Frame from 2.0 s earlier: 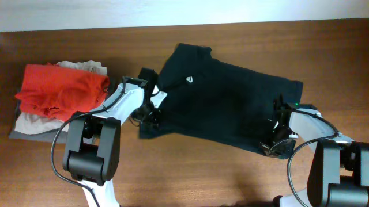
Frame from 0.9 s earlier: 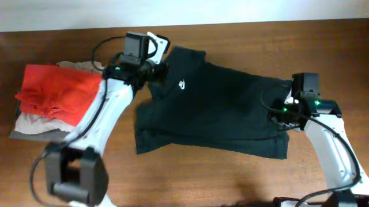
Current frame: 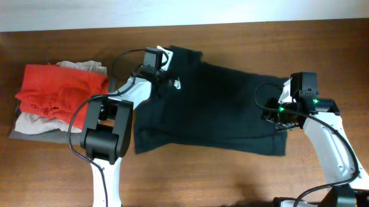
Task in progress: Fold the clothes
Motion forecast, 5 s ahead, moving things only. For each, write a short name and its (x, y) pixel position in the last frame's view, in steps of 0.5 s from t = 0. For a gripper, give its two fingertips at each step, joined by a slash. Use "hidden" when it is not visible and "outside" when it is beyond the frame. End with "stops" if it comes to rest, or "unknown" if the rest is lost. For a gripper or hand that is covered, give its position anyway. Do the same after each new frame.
dark green T-shirt with white logo: (209, 104) (192, 95) (192, 95) (196, 99) (198, 101) (198, 101) (198, 99) (201, 93) (205, 94) stops
robot's left gripper: (163, 70)/(163, 70) (142, 67)/(146, 67) (149, 73)/(154, 74) (155, 78)/(160, 79) (150, 76)/(158, 78) (157, 78)/(159, 79) (171, 90)/(172, 90) (176, 71)/(178, 72) (162, 65)/(171, 67) (146, 52)/(152, 55) (128, 71)/(136, 74)
robot's right gripper: (264, 115)/(265, 115) (264, 108)/(267, 109) (252, 119)/(255, 120) (258, 132)/(259, 132) (268, 127)/(270, 128) (264, 113)/(264, 113) (258, 113)/(258, 113) (258, 97)/(259, 98) (267, 99)/(276, 104) (280, 98)/(292, 103) (283, 115)/(299, 125)

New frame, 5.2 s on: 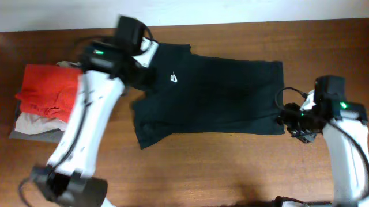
robot's left gripper: (143, 79)/(151, 81) (154, 106)/(162, 109) (155, 107)/(163, 109) (155, 107)/(163, 110) (155, 107)/(163, 110) (155, 107)/(163, 110) (155, 108)/(163, 111) (157, 118)/(160, 119) (139, 103)/(148, 105) (141, 137)/(156, 139) (154, 133)/(155, 133)
robot's right gripper: (275, 120)/(290, 131) (269, 112)/(281, 120) (270, 112)/(283, 119) (271, 116)/(280, 120) (274, 120)/(274, 121) (280, 140)/(280, 140) (286, 145)/(292, 149) (281, 136)/(284, 137) (270, 116)/(282, 122) (269, 118)/(284, 126) (270, 121)/(284, 128)

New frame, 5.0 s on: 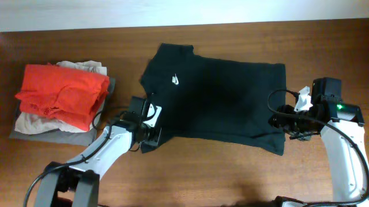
robot's left gripper: (154, 133)/(155, 133) (155, 145)/(162, 148) (154, 119)/(159, 121) (161, 137)/(162, 137) (170, 158)/(170, 158) (160, 123)/(162, 124) (161, 141)/(162, 141) (167, 153)/(167, 153) (170, 151)/(170, 152) (173, 147)/(174, 147) (156, 106)/(158, 106)
robot's right gripper: (270, 121)/(284, 128) (271, 120)/(285, 128) (271, 120)/(285, 127) (272, 121)/(285, 127) (272, 121)/(285, 127) (272, 121)/(285, 127) (272, 121)/(284, 128) (272, 120)/(285, 127) (272, 120)/(285, 127) (271, 118)/(286, 126) (271, 114)/(272, 114)

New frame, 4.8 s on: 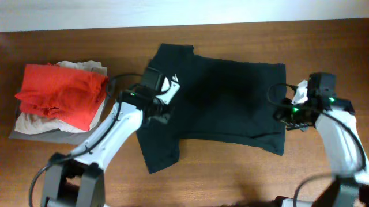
dark green T-shirt with white logo: (208, 102) (208, 102) (212, 103) (212, 103) (210, 102) (204, 98) (199, 96) stops
robot's left gripper: (166, 109)/(169, 110) (149, 110)/(149, 111) (143, 111)/(143, 111) (156, 67)/(158, 68) (169, 73)/(169, 73) (150, 62)/(150, 62) (143, 58)/(144, 58) (166, 91)/(166, 91) (142, 77)/(142, 77) (128, 126)/(132, 125) (130, 143)/(141, 142)
robot's right gripper: (274, 115)/(278, 117) (274, 121)/(274, 121) (278, 119)/(282, 121) (277, 86)/(280, 87) (267, 88)/(267, 88) (257, 77)/(259, 78) (274, 71)/(280, 75) (263, 94)/(267, 97) (281, 102)/(296, 109) (277, 117)/(296, 126) (264, 138)/(281, 146)

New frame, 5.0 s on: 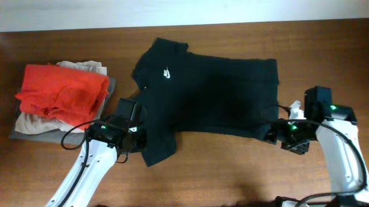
robot's left gripper: (130, 143)/(141, 142) (129, 147)/(143, 145) (130, 146)/(144, 145) (142, 154)/(156, 156) (142, 162)/(157, 160) (148, 159)/(151, 158) (149, 150)/(149, 150) (146, 133)/(146, 133) (144, 132)/(144, 132) (144, 132)/(144, 132) (141, 133)/(141, 133)
robot's right gripper: (264, 138)/(281, 146) (256, 137)/(273, 141) (255, 134)/(275, 142) (261, 130)/(283, 143) (261, 129)/(282, 142) (261, 129)/(282, 141) (268, 129)/(288, 142) (271, 135)/(289, 150) (268, 138)/(280, 153) (270, 141)/(270, 142) (273, 148)/(273, 148)

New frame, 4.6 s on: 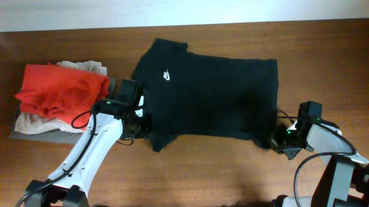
robot's left gripper: (144, 132)/(144, 132) (141, 132)/(141, 132) (139, 124)/(139, 124) (141, 114)/(141, 114) (142, 97)/(142, 97) (144, 96)/(144, 96) (143, 91)/(143, 91) (135, 84)/(148, 85) (136, 91)/(151, 92) (150, 98)/(163, 104) (150, 96)/(161, 104)
robot's right gripper: (269, 146)/(269, 146) (276, 147)/(276, 147) (276, 148)/(276, 148) (273, 140)/(273, 140) (266, 125)/(266, 125) (280, 120)/(280, 120) (280, 118)/(280, 118) (278, 110)/(281, 120) (276, 109)/(282, 120) (248, 112)/(259, 117) (248, 112)/(259, 117)

